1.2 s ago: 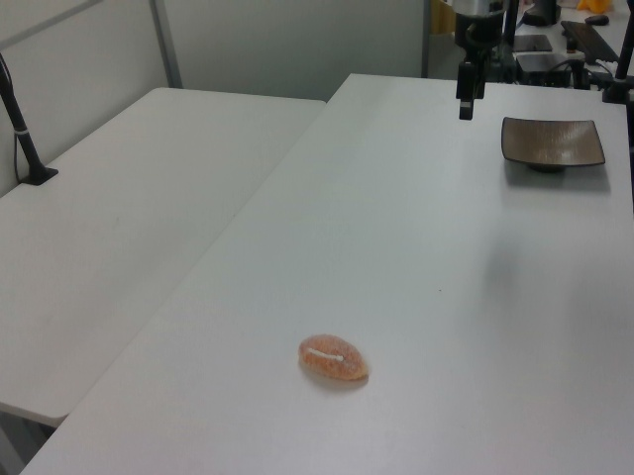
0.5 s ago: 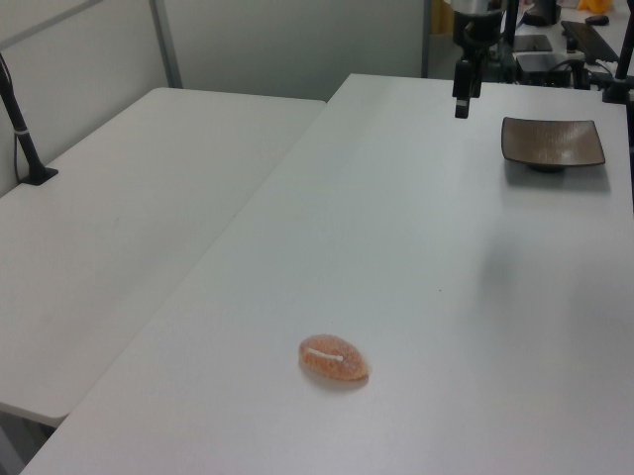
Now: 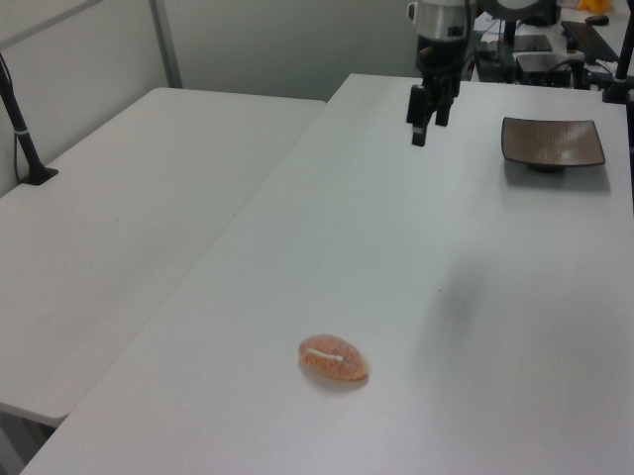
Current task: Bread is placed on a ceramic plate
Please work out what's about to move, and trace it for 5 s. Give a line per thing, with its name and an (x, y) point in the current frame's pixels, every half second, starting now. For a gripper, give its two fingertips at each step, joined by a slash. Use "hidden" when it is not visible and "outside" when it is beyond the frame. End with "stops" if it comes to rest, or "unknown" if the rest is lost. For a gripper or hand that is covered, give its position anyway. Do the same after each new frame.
oval bread roll: (334, 357) (334, 357) (334, 357) (334, 357) (335, 354) (332, 331) (351, 257) (413, 161) (469, 129) (509, 121) (541, 122)
gripper: (439, 127)/(418, 145) (398, 200)/(372, 221) (382, 283)/(358, 316) (356, 314)/(331, 350) (351, 330)/(325, 366) (337, 337)/(326, 353) (348, 244)/(339, 255) (415, 158)/(410, 168) (471, 121)/(470, 130) (519, 103)/(520, 111) (543, 117)/(544, 124)

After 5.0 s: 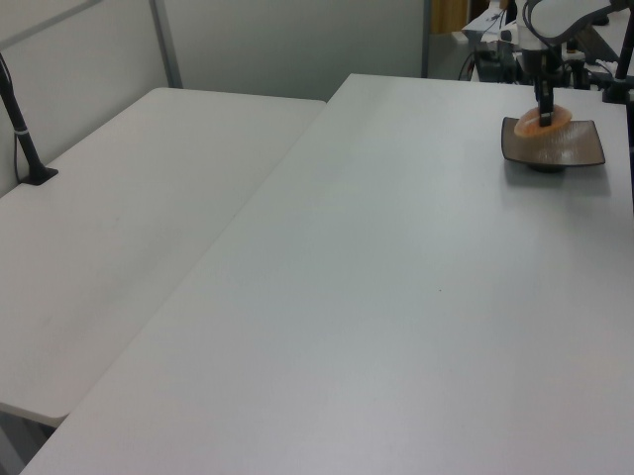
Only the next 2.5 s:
oval bread roll: (543, 122) (544, 144) (546, 148) stops
gripper: (543, 118)/(545, 125) (545, 116)/(549, 135) (536, 113)/(537, 130) (519, 63)/(512, 74) (497, 62)/(489, 73) (486, 82)/(479, 96)

